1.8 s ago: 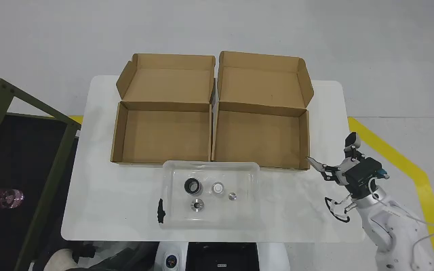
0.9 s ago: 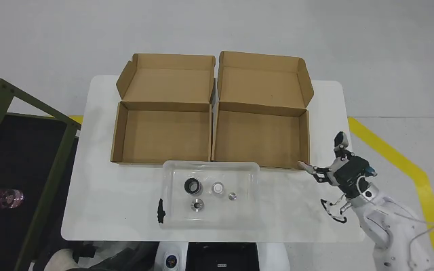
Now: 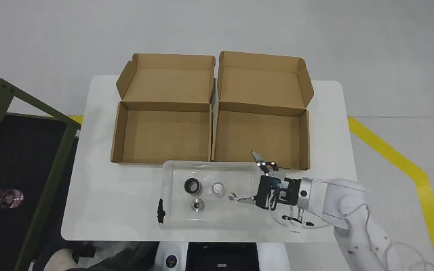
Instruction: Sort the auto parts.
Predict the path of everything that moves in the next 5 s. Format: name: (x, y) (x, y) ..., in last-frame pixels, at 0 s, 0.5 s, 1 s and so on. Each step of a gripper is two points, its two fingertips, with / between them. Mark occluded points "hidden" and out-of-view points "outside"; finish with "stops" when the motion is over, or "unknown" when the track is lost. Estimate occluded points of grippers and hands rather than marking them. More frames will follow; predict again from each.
small white bottle: (218, 189) (218, 189) (218, 189) (214, 191) (210, 192) (207, 194) (215, 172) (224, 148) (230, 127) (231, 120) (232, 121)
robot's right gripper: (238, 203)/(249, 154) (221, 218)/(222, 168) (215, 221)/(212, 173) (213, 210)/(211, 175) (208, 201)/(207, 187) (203, 201)/(202, 185) (206, 184)/(207, 167) (217, 158)/(221, 140) (222, 130)/(228, 116) (223, 123)/(229, 111) (224, 124)/(229, 113)

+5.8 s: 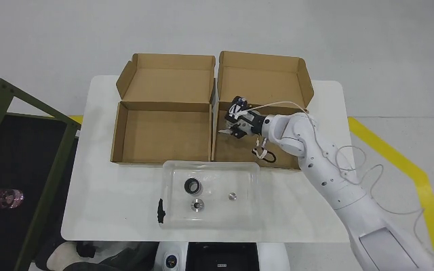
small metal fitting: (233, 196) (233, 196) (233, 196) (233, 196) (233, 196) (233, 196) (233, 196) (231, 196) (223, 195) (210, 186) (228, 159)
robot's right gripper: (219, 134)/(235, 102) (220, 141)/(237, 100) (221, 167)/(234, 118) (222, 198)/(228, 146) (224, 214)/(226, 165) (229, 218)/(228, 173) (231, 218)/(229, 174) (229, 205)/(229, 186) (219, 198)/(219, 192) (202, 192)/(203, 185) (219, 163)/(221, 155)

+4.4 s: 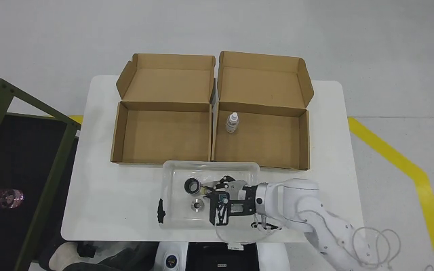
small metal fitting: (207, 192) (225, 165) (239, 144) (249, 132) hidden hidden hidden hidden hidden (251, 129) (251, 129)
robot's right gripper: (204, 195)/(204, 188) (214, 169)/(216, 162) (234, 144)/(237, 137) (243, 129)/(245, 124) (246, 130)/(248, 125) (247, 131)/(248, 126) (247, 133)/(248, 127) (247, 136)/(249, 124) (243, 134)/(248, 117) (237, 143)/(243, 122) (208, 179)/(211, 154)

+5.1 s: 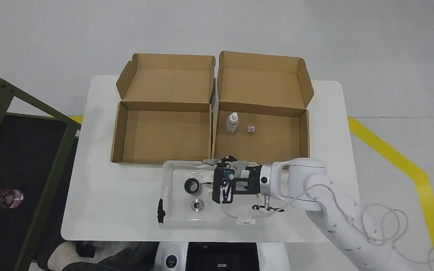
black cylindrical bearing: (193, 186) (193, 186) (193, 186) (193, 186) (192, 186) (190, 186) (185, 186) (180, 184) (177, 170) (178, 143) (179, 125)
robot's right gripper: (202, 186)/(204, 161) (190, 196)/(191, 172) (188, 200)/(188, 175) (190, 197)/(190, 174) (191, 199)/(191, 170) (188, 196)/(187, 175) (183, 197)/(182, 177) (178, 197)/(176, 174) (174, 184)/(173, 160) (174, 156)/(176, 132) (173, 136)/(177, 115)

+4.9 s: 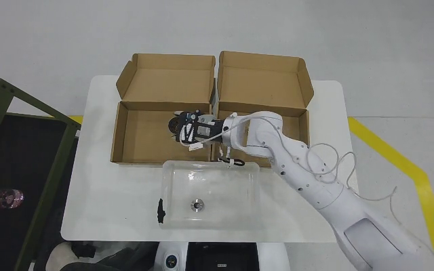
black cylindrical bearing: (178, 125) (182, 122) hidden hidden hidden (193, 123) stops
robot's right gripper: (173, 138)/(177, 116) (178, 132)/(182, 113) (182, 130)/(187, 113) (186, 132)/(192, 114) (176, 144)/(185, 102) (174, 171)/(178, 123) (183, 195)/(183, 145) (189, 218)/(184, 169) (193, 225)/(186, 178) (197, 222)/(190, 178) (195, 214)/(190, 190)

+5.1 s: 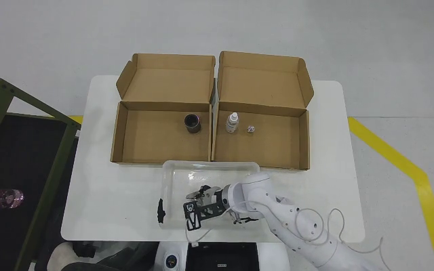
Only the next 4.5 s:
silver metal flange: (194, 205) (189, 204) (183, 201) (181, 188) (179, 175) (178, 155) (179, 142) hidden hidden hidden
robot's right gripper: (193, 212)/(190, 195) (188, 210)/(185, 197) (181, 207)/(178, 192) (175, 197)/(173, 181) (172, 184)/(172, 166) (172, 164)/(173, 147) (172, 148)/(174, 133) (174, 146)/(176, 132) (179, 145)/(180, 133) (183, 147)/(184, 135)

